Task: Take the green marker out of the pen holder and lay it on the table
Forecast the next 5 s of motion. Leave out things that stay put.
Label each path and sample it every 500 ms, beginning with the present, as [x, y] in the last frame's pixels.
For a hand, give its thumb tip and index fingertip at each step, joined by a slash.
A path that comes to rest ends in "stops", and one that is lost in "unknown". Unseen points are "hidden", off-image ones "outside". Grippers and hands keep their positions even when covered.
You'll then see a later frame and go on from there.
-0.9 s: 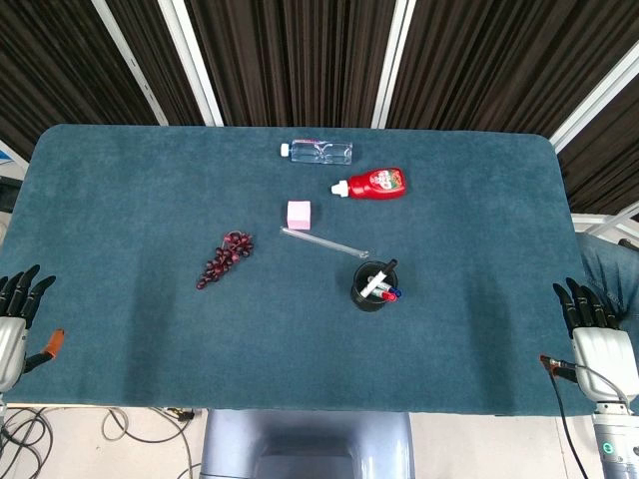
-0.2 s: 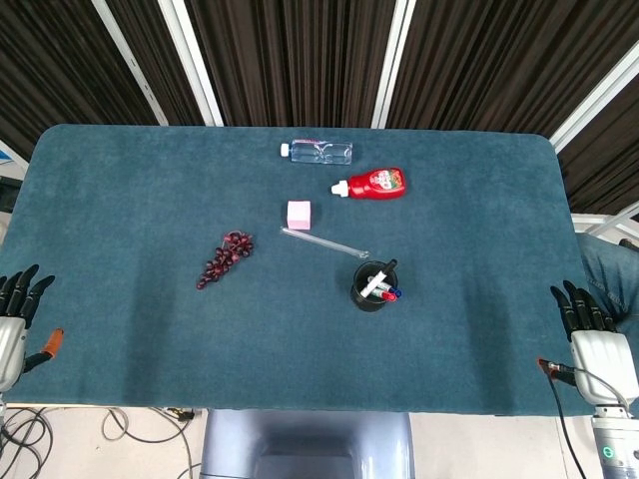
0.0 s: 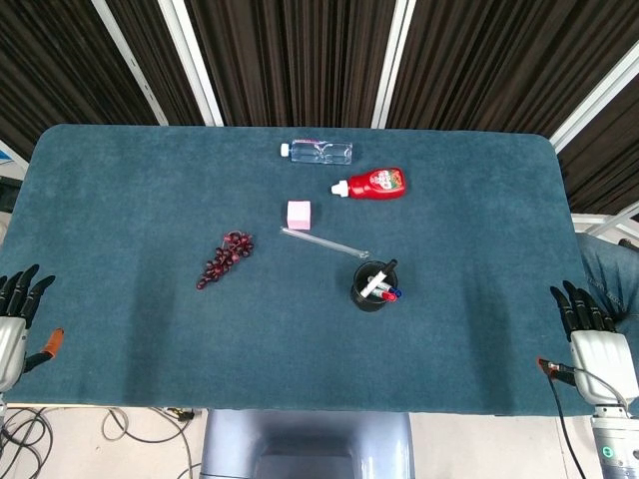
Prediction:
right robot hand: [538, 359]/[551, 287] [533, 358]/[547, 285] [497, 336]/[494, 265] [454, 313]/[445, 259] [423, 308]/[413, 268] [403, 310]/[395, 273] [393, 308]/[389, 278] [388, 304]/[386, 281] [390, 302]/[388, 288] [391, 303]/[390, 289] [395, 295]/[393, 284]

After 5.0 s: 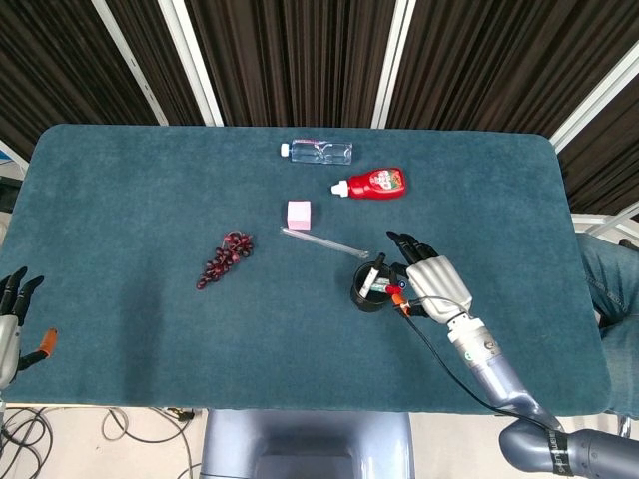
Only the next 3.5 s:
green and white marker with red cap: [382, 288] [414, 241] [452, 243] [432, 255] [422, 268] [422, 296] [425, 302] [425, 302]
right robot hand: [395, 295]/[393, 284] [427, 250]/[429, 237] [462, 251]/[464, 239] [443, 261]/[444, 250] [430, 276]/[431, 266] [430, 303]/[423, 249] [468, 306]/[468, 235] [520, 347]/[530, 276]

